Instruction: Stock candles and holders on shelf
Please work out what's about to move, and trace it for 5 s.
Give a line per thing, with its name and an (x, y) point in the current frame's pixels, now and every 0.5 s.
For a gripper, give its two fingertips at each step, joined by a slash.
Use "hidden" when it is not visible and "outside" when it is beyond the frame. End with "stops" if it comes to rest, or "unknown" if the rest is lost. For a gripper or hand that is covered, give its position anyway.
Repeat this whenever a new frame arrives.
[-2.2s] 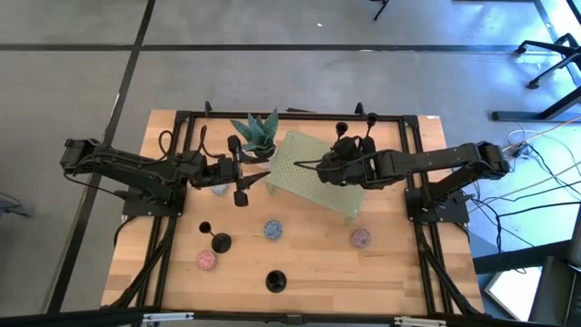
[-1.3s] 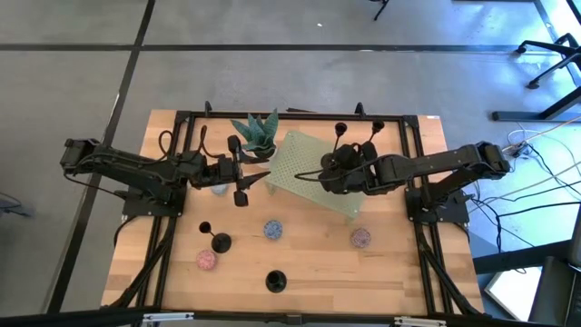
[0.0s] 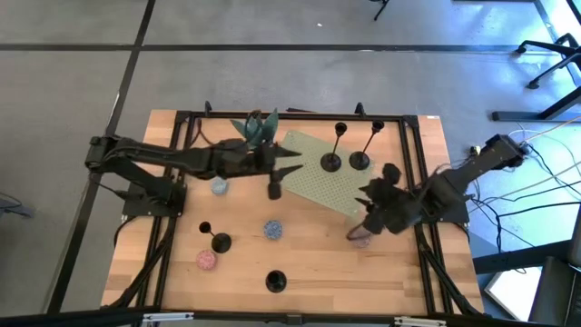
robot's left gripper: (303, 154)/(304, 164) (323, 143)/(325, 152) (333, 143)/(335, 152) (339, 149)/(340, 155) (344, 148)/(345, 148) (347, 144)/(347, 144) (346, 145)/(346, 145) (346, 143)/(347, 147) (345, 142)/(348, 150) (338, 143)/(341, 153) (307, 157)/(308, 169)
robot's right gripper: (357, 198)/(361, 189) (370, 201)/(373, 192) (369, 201)/(372, 192) (369, 201)/(372, 192) (368, 202)/(371, 193) (368, 202)/(371, 193) (368, 202)/(371, 193) (368, 202)/(371, 193) (368, 202)/(371, 193) (368, 211)/(370, 202) (364, 194)/(368, 185)

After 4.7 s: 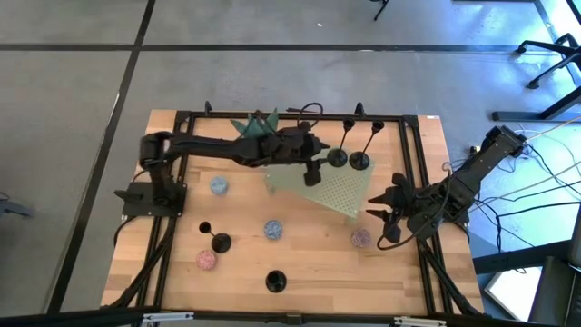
tall black candle holder: (276, 281) (276, 281) (276, 281) (276, 281) (276, 281) (276, 281) (276, 281) (276, 281) (276, 282) (276, 279) (280, 262)
robot's left gripper: (330, 148)/(332, 158) (284, 166)/(283, 178) (260, 215)/(255, 227) (265, 243)/(259, 254) (267, 250)/(260, 262) (270, 267)/(262, 278) (277, 269)/(269, 281) (281, 269)/(269, 283) (279, 272)/(272, 282) (281, 269)/(275, 276) (286, 251)/(282, 259)
robot's right gripper: (367, 210)/(369, 201) (361, 185)/(365, 177) (332, 230)/(331, 218) (330, 232)/(329, 221) (329, 239)/(327, 228) (321, 248)/(319, 236) (321, 248)/(319, 236) (321, 247)/(318, 235) (321, 247)/(318, 235) (321, 247)/(318, 235) (313, 239)/(311, 228)

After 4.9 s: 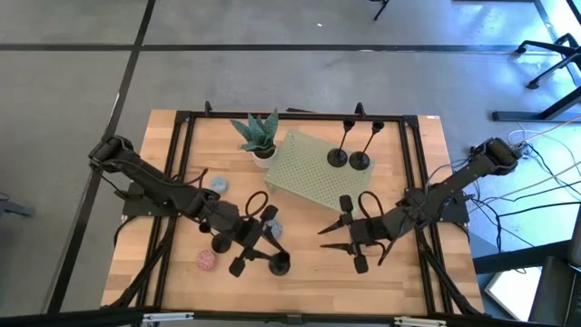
tall black candle holder: (280, 263) (280, 254) (281, 244) (288, 235) (286, 237) (289, 239) (293, 220) (298, 190) (306, 152) (314, 140) (315, 135)
robot's left gripper: (285, 254)/(280, 261) (288, 246)/(285, 253) (292, 239)/(288, 247) (293, 235)/(289, 246) (294, 233)/(291, 242) (295, 231)/(292, 240) (287, 218)/(286, 228) (297, 170)/(297, 179) (307, 126)/(308, 134) (314, 112)/(315, 119) (315, 110)/(316, 117)
robot's right gripper: (319, 244)/(317, 233) (292, 250)/(289, 239) (290, 247)/(288, 235) (289, 243)/(287, 233) (288, 243)/(287, 233) (291, 249)/(289, 230) (316, 253)/(314, 232) (334, 253)/(332, 232) stops

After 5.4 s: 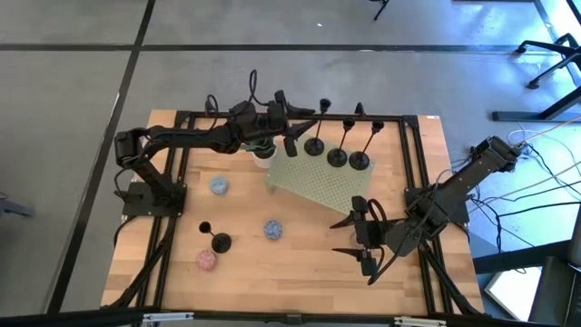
tall black candle holder: (216, 238) (216, 238) (216, 238) (216, 238) (216, 238) (216, 238) (216, 238) (216, 238) (222, 234) (228, 231) (253, 202)
robot's left gripper: (315, 112)/(317, 121) (314, 116)/(316, 127) (279, 150)/(277, 163) (240, 190)/(238, 204) (213, 224)/(208, 236) (206, 218)/(204, 231) (204, 220)/(203, 234) (215, 233)/(212, 247) (219, 228)/(217, 240) (225, 223)/(225, 230) (259, 179)/(260, 188)
robot's right gripper: (333, 249)/(331, 228) (333, 249)/(331, 228) (333, 248)/(332, 228) (329, 251)/(328, 231) (326, 254)/(326, 233) (326, 254)/(325, 234) (326, 254)/(325, 234) (326, 254)/(325, 234) (326, 254)/(324, 234) (322, 249)/(322, 228) (314, 234)/(316, 214)

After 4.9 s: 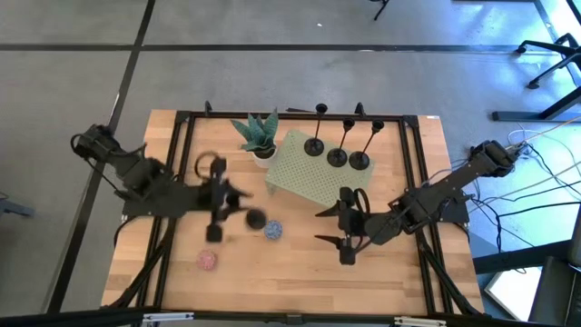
tall black candle holder: (248, 213) (258, 201) (242, 260) (238, 262) (233, 264) (229, 266) (227, 265) (227, 264) (233, 254) (252, 221) (270, 180)
robot's left gripper: (253, 196)/(253, 205) (277, 147)/(278, 153) (283, 164)/(283, 166) (247, 216)/(245, 224) (230, 249)/(225, 258) (225, 267)/(219, 276) (231, 273)/(226, 279) (228, 272)/(224, 276) (239, 260)/(239, 260) (264, 216)/(264, 216) (291, 174)/(291, 174)

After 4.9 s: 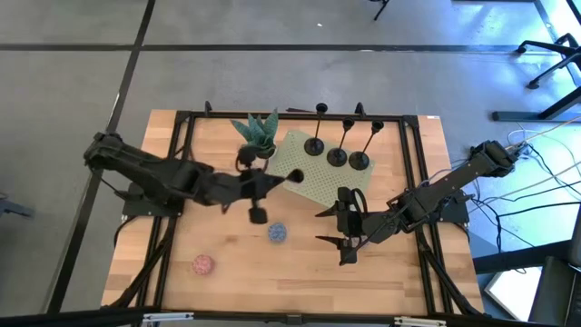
tall black candle holder: (268, 183) (277, 166) (287, 148) (293, 135) (296, 130) (296, 126) stops
robot's left gripper: (283, 179)/(283, 179) (301, 151)/(301, 151) (295, 131)/(295, 131) (301, 126)/(301, 126) (301, 121)/(301, 121) (303, 120)/(303, 121) (302, 118)/(302, 119) (302, 118)/(302, 118) (298, 116)/(303, 120) (295, 118)/(300, 124) (289, 160)/(292, 168)

